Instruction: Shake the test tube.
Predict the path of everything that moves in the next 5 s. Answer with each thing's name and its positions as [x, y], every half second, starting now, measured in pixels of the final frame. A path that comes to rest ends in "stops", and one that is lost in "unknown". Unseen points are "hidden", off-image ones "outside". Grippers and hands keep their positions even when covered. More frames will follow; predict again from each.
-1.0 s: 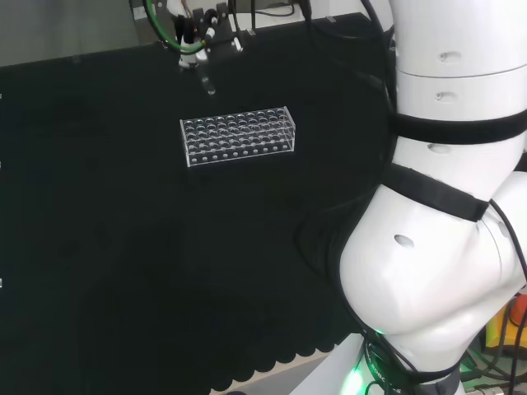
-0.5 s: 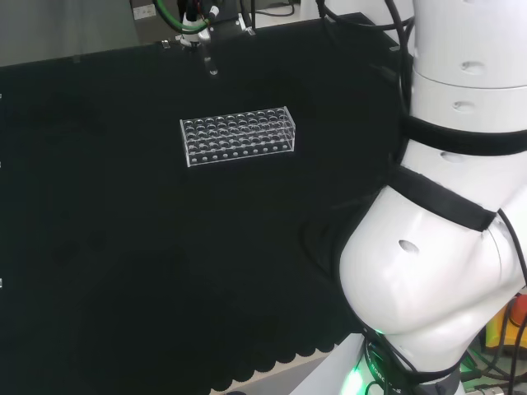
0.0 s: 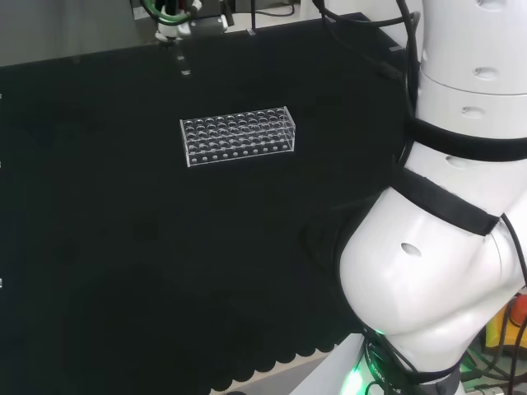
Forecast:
clear test tube: [180, 57] [194, 50] [229, 46] [264, 41] [274, 39] [211, 46] [227, 45] [270, 43] [271, 42] [244, 43] [198, 44]
robot's hand: [166, 36] [183, 30] [270, 22] [318, 10] [269, 19] [187, 20] [213, 25] [291, 19] [289, 17] [222, 24] [165, 17]

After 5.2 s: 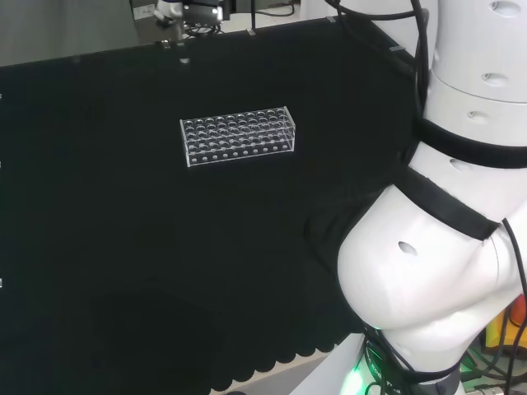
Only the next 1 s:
clear test tube: [180, 44] [247, 44] [302, 36]
robot's hand: [174, 18] [240, 21] [293, 15]

